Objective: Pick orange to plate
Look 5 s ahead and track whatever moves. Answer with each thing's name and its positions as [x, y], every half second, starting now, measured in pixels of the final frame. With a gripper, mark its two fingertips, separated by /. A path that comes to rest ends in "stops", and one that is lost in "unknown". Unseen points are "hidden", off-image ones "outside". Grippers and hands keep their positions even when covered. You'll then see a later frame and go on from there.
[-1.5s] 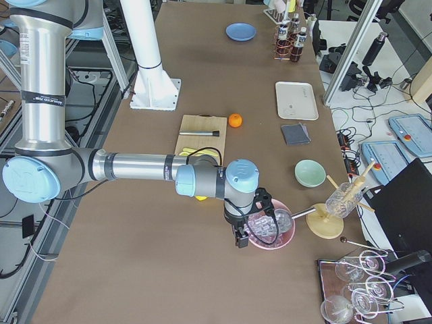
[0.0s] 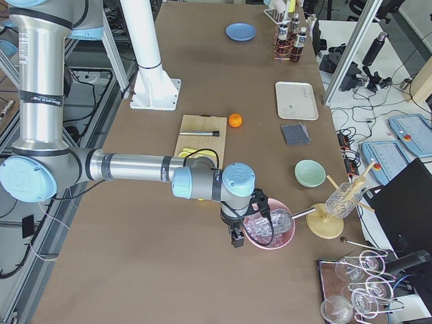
blue plate: [240, 32] [240, 32] [240, 32] [240, 32] [240, 32] [240, 32] [241, 33] [242, 34] [243, 39] [241, 53] [234, 71]
left gripper: [238, 246]/[236, 238] [237, 245]/[234, 237] [236, 244]/[233, 236] [235, 244]/[232, 236] [234, 243]/[231, 235] [233, 243]/[230, 235] [236, 236]/[234, 229] [241, 228]/[238, 220] [246, 211]/[244, 204] [253, 173]/[251, 167] [253, 140]/[251, 134]
right gripper: outside outside outside outside outside [240, 26]/[240, 23] [241, 26]/[241, 23] [243, 26]/[243, 24] [244, 30]/[244, 28] [241, 44]/[241, 42] [232, 61]/[232, 59]

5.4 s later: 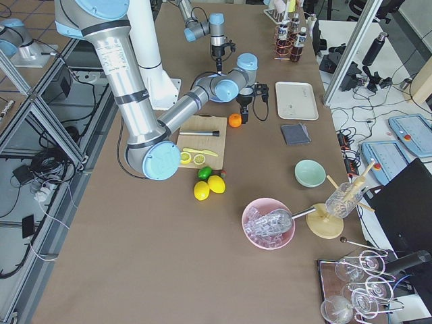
orange: [235, 120] [235, 120] [235, 120] [235, 120] [235, 112] [235, 100] [227, 96] [219, 92] [215, 91] stops
left gripper: [244, 124]/[243, 117] [239, 124]/[239, 116] [237, 126]/[236, 117] [235, 127]/[235, 117] [235, 118]/[235, 109] [234, 106]/[235, 97] [225, 101]/[227, 93] [216, 97]/[219, 89] [214, 96]/[216, 87] [215, 96]/[217, 88] [220, 100]/[220, 91]
right gripper: [219, 78]/[219, 76] [217, 81]/[217, 79] [216, 83]/[216, 81] [216, 83]/[216, 81] [218, 78]/[218, 75] [221, 71]/[221, 67] [226, 67]/[226, 63] [231, 63]/[231, 59] [234, 61]/[234, 57] [235, 60]/[235, 56] [238, 56]/[238, 53]

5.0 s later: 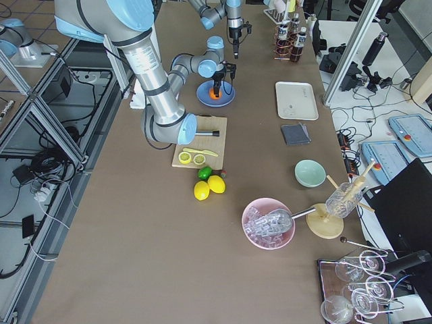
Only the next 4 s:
left gripper: [217, 97]/[217, 88] [252, 127]/[251, 120] [275, 185]/[273, 177] [277, 221]/[274, 214] [274, 247]/[271, 239] [273, 245]/[271, 237] [272, 245]/[269, 236] [270, 246]/[267, 238] [268, 246]/[265, 238]
right gripper: [236, 59]/[236, 55] [250, 30]/[250, 27] outside outside outside outside outside outside outside

